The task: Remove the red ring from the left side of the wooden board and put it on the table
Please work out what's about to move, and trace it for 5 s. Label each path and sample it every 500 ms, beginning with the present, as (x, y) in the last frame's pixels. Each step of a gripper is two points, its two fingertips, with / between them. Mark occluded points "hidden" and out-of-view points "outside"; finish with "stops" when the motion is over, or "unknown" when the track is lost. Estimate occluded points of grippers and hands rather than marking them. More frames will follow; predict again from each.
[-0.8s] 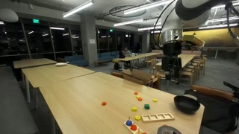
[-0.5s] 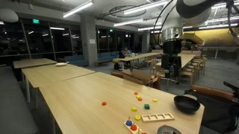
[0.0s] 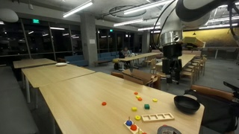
gripper: (178, 80)/(170, 83) (173, 89)/(165, 94) (165, 101)/(156, 108) (158, 115)/(148, 125) (156, 125)/outside (153, 129)/outside (150, 130)/outside (149, 129)/outside (149, 129)/outside (149, 130)/outside (151, 130)/outside

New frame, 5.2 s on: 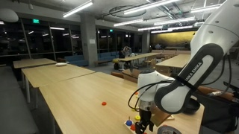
gripper: (151, 131)/outside (149, 133)/outside (148, 131)/outside (146, 133)/outside outside outside outside outside outside (152, 107)/(145, 117) (159, 79)/(154, 85)

